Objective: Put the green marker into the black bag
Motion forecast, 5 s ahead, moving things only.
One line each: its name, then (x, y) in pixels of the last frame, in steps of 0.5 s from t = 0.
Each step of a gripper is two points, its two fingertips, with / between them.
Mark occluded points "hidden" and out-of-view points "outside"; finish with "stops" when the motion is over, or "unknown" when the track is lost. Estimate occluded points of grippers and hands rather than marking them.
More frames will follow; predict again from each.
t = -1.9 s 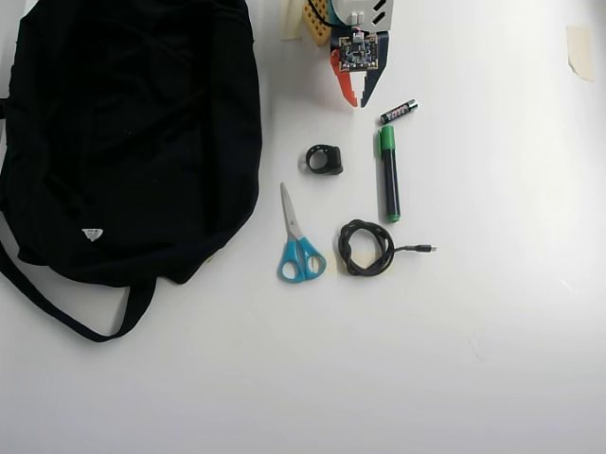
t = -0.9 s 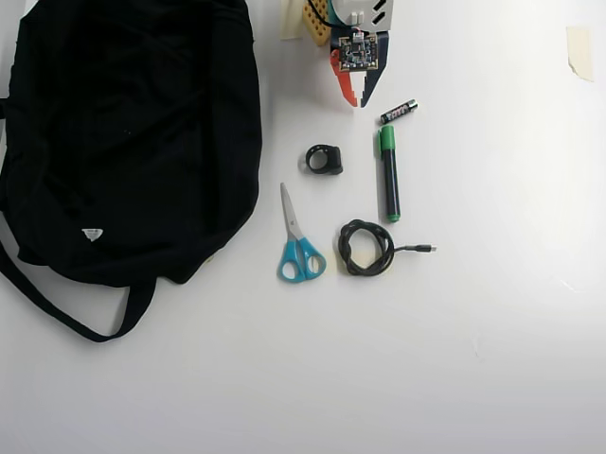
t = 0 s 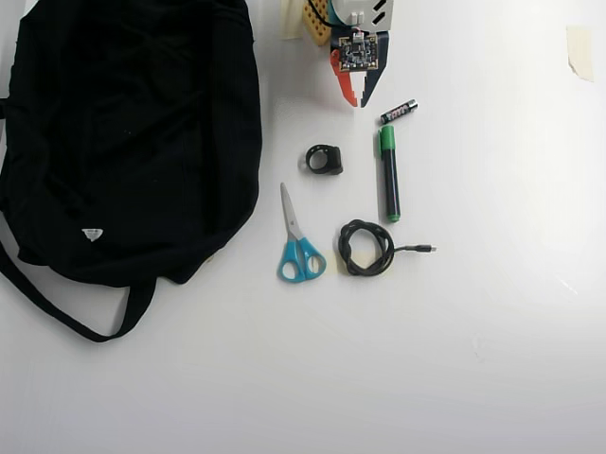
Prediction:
gripper: (360, 105)/(360, 105) (361, 112)/(361, 112) (369, 114)/(369, 114) (386, 137)/(386, 137) (387, 168)/(387, 168) (387, 202)/(387, 202) (400, 223)/(400, 223) (397, 244)/(397, 244) (397, 246)/(397, 246) (408, 226)/(408, 226) (406, 184)/(406, 184)

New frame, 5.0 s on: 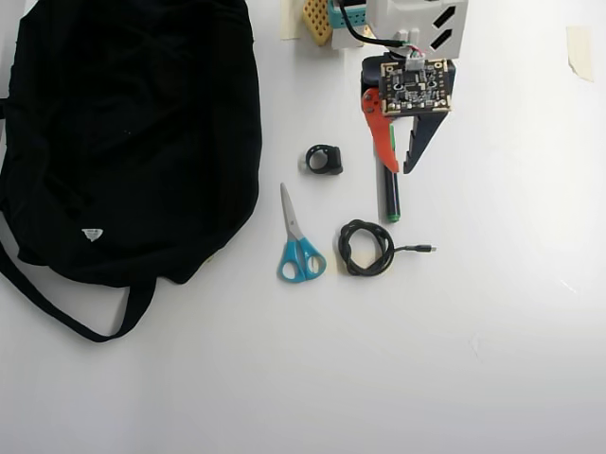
gripper: (406, 184)/(406, 184) (395, 159)/(395, 160) (396, 139)/(396, 139) (413, 135)/(413, 135) (435, 128)/(435, 128) (438, 125)/(438, 125) (425, 136)/(419, 142) (421, 137)/(408, 149) (424, 144)/(403, 165) (424, 158)/(401, 182) (416, 164)/(393, 187)

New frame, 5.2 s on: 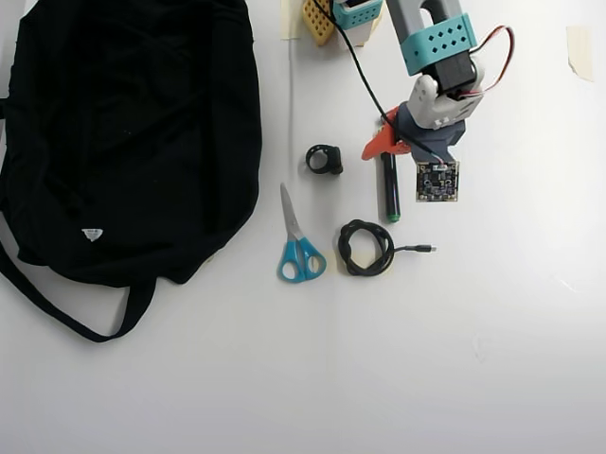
gripper: (418, 167)/(395, 190) (417, 167)/(395, 190) (417, 175)/(395, 198) (418, 182)/(396, 205) (415, 183)/(397, 202) (415, 183)/(397, 201) (414, 184)/(398, 200) (412, 185)/(402, 195) (412, 185)/(406, 191) (411, 182)/(407, 187) (412, 182)/(408, 186)

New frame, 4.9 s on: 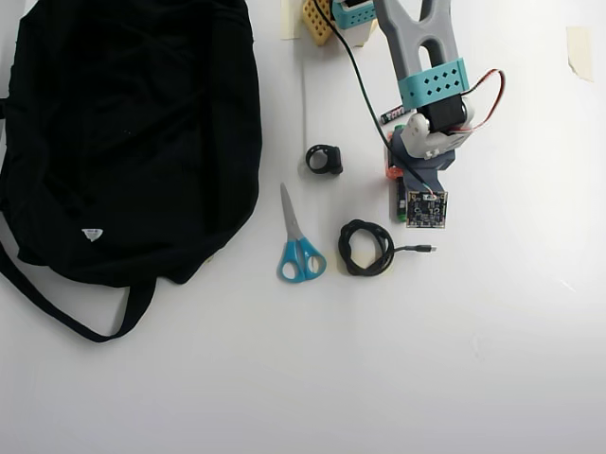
green marker: (401, 173) (404, 172) (409, 170) (411, 152) (400, 133) (360, 117) (293, 99) (225, 80) (156, 38) (131, 65) (134, 95)
gripper: (411, 182)/(407, 186) (413, 180)/(409, 184) (418, 180)/(414, 184) (420, 166)/(416, 171) (417, 147)/(413, 151) (382, 138)/(377, 142) (325, 131)/(318, 133) (236, 104)/(228, 103) (144, 63)/(138, 58) (119, 35)/(107, 21) (160, 78)/(160, 78)

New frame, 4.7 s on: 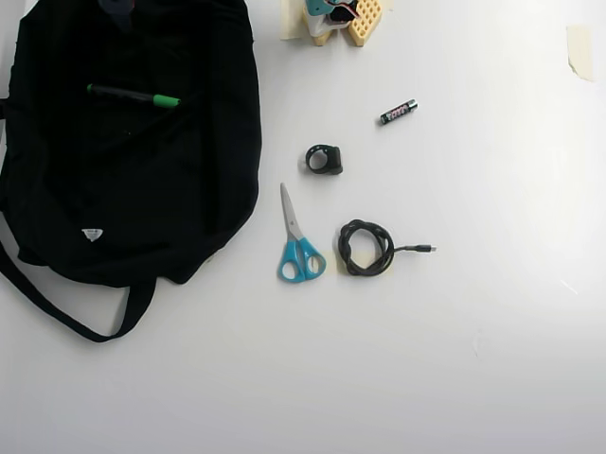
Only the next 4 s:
gripper: (119, 35)/(108, 22) (213, 84)/(213, 84) (338, 105)/(337, 105) (362, 108)/(362, 108) (366, 96)/(366, 96) (359, 100)/(359, 100) (355, 104)/(355, 104) stops

